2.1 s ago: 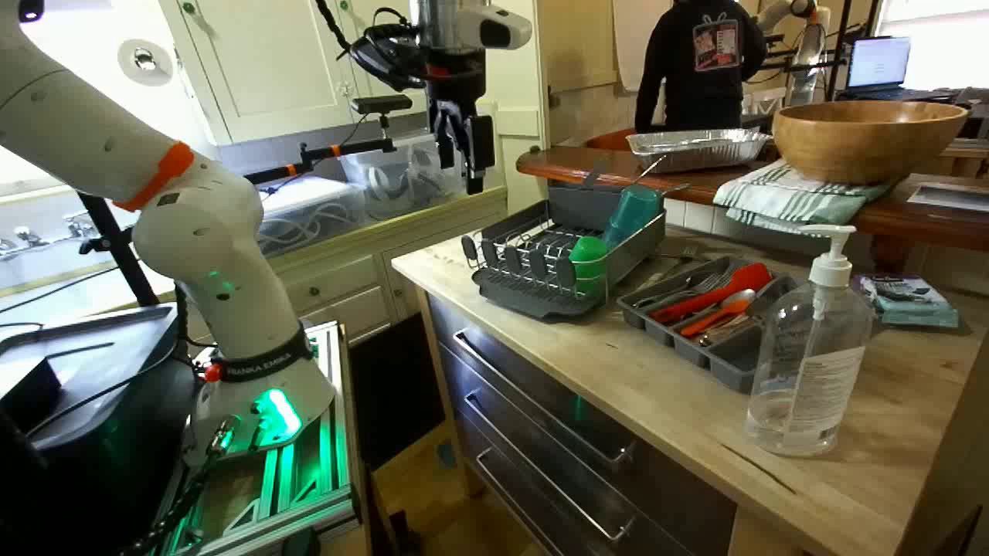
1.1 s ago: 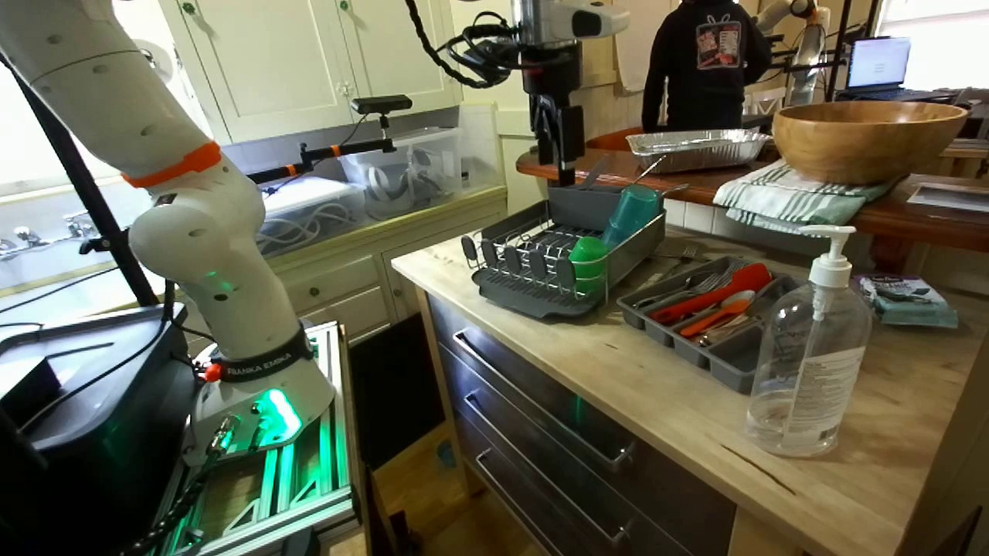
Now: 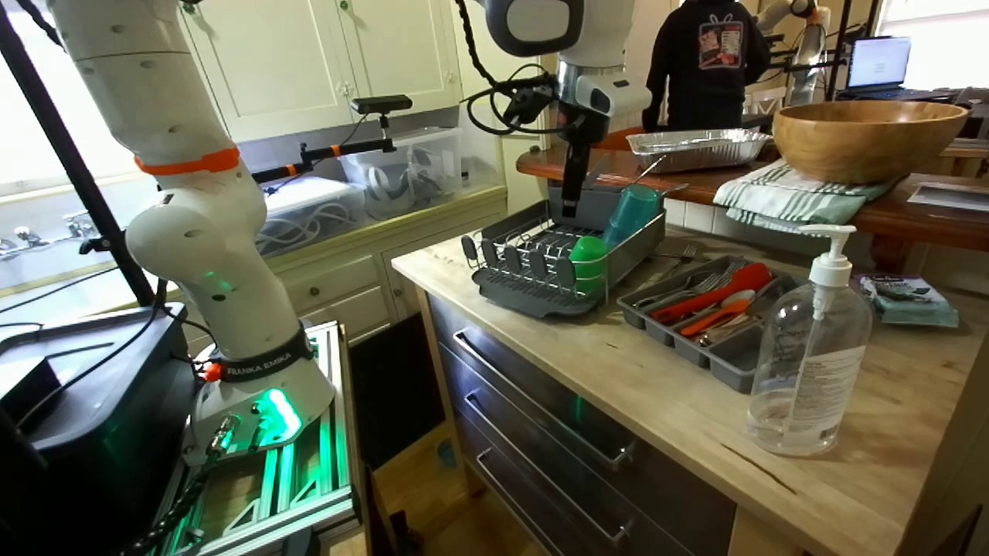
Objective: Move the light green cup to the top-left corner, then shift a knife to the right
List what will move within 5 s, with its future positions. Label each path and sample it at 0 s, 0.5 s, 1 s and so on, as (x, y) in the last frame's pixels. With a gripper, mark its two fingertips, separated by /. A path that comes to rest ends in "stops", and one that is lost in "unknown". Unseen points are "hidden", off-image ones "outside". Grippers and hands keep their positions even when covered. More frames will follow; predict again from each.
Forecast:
light green cup: (589, 264) (589, 264) (589, 264) (589, 264) (589, 264) (580, 233) (547, 179) (543, 173) (556, 161) (572, 142) (580, 128)
gripper: (569, 217)/(574, 191) (581, 240)/(592, 217) (583, 247)/(596, 227) (579, 257)/(593, 237) (581, 260)/(591, 246) (581, 227)/(586, 214) (550, 171)/(546, 166) (549, 165)/(540, 160) (560, 154)/(549, 152) (586, 129)/(568, 134) (589, 112)/(565, 119)

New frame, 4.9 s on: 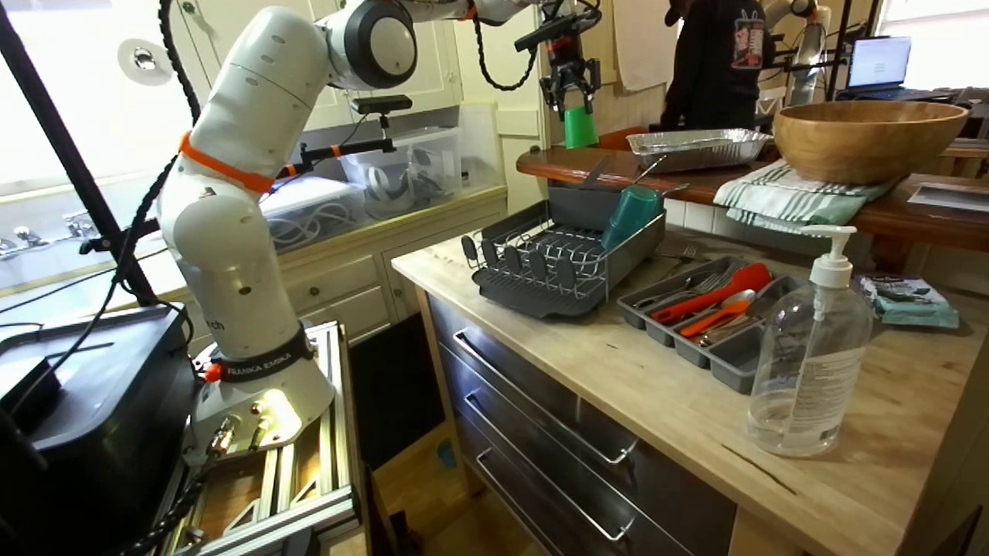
light green cup: (579, 128) (585, 126) (591, 123) (596, 120) (593, 124) (579, 142) (566, 159) (569, 163) stops
gripper: (590, 113)/(567, 121) (592, 111)/(567, 120) (593, 112)/(568, 120) (609, 103)/(585, 115) (604, 110)/(582, 120) (595, 133)/(572, 139) (580, 148)/(556, 150) (583, 155)/(560, 158) (585, 156)/(562, 159) (587, 151)/(555, 157) (577, 129)/(545, 137)

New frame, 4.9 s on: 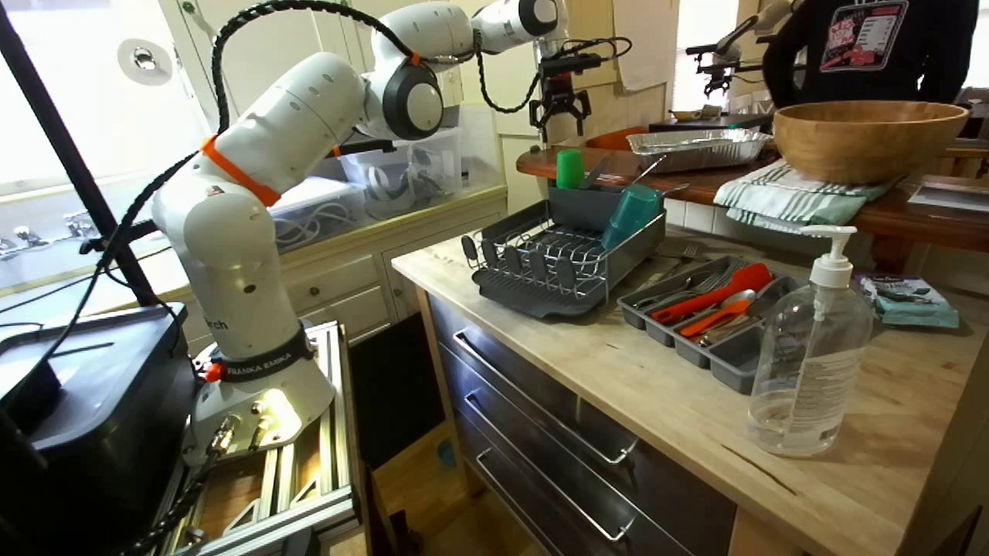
gripper: (580, 136)/(548, 143) (573, 88)/(540, 102) (587, 74)/(553, 92) (606, 101)/(572, 115) (601, 112)/(569, 123) (603, 136)/(575, 140) (599, 144)/(573, 145) (599, 143)/(573, 144) (603, 144)/(576, 145) (605, 145)/(578, 146) (614, 147)/(590, 151)

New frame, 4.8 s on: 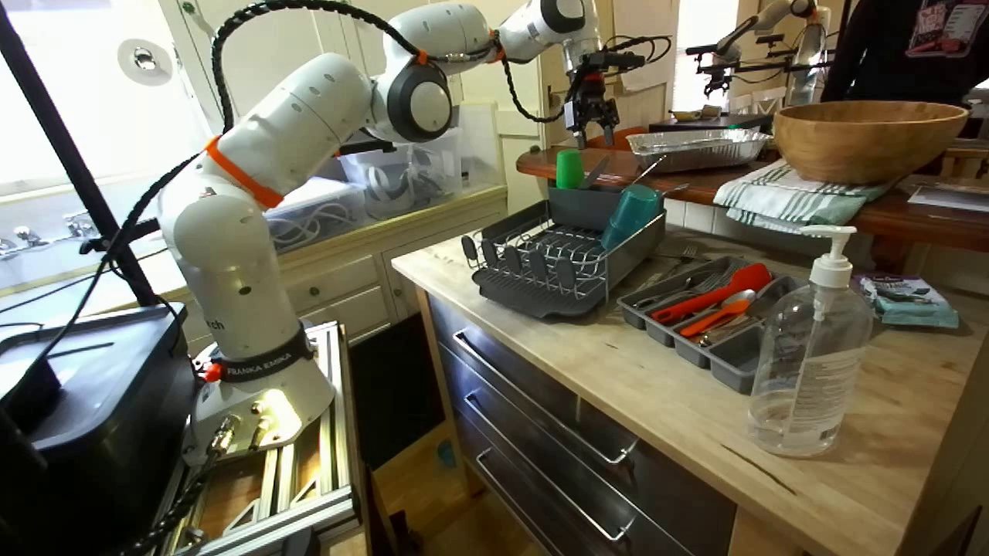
silver table knife: (586, 187) (586, 187) (586, 187) (588, 180) (597, 158) (632, 116) (666, 94) (700, 116) (735, 153) (769, 189) (770, 194)
gripper: (610, 145)/(585, 148) (615, 152)/(591, 156) (614, 167)/(602, 169) (609, 164)/(608, 164) (624, 128)/(623, 128) (651, 70)/(650, 70) (687, 4)/(685, 4) (700, 99)/(699, 99) (698, 151)/(697, 150) (807, 122)/(806, 122) (821, 130)/(821, 130)

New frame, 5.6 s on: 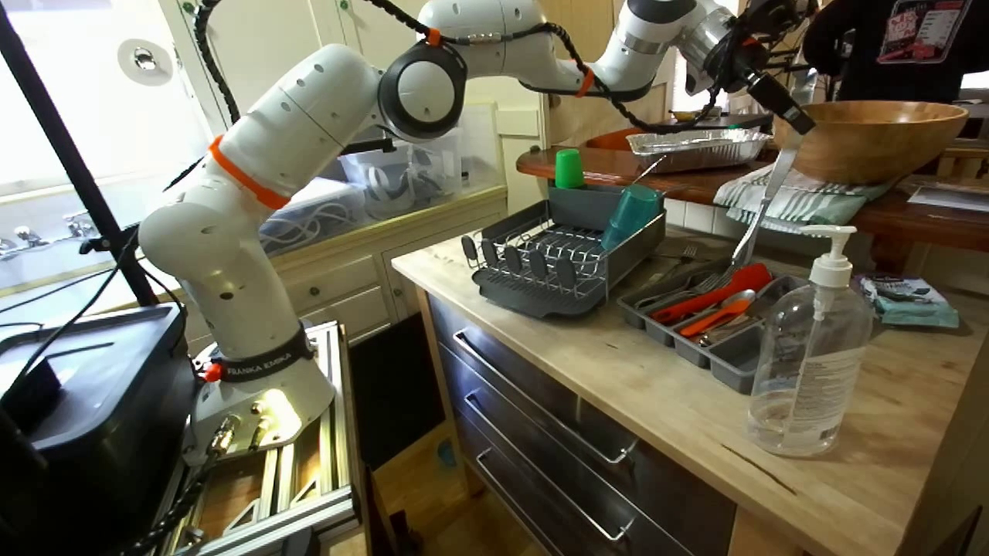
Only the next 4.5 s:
silver table knife: (770, 198) (802, 214) (782, 247) (777, 250) (772, 253) (764, 261) (750, 282) (739, 298) (726, 323) (731, 327)
gripper: (812, 126)/(812, 126) (845, 141)/(845, 140) (827, 178)/(827, 178) (813, 189)/(813, 189) (809, 188)/(810, 188) (795, 199)/(795, 199) (769, 234)/(769, 234) (789, 255)/(790, 255) (752, 298)/(764, 295) (771, 246)/(784, 243)

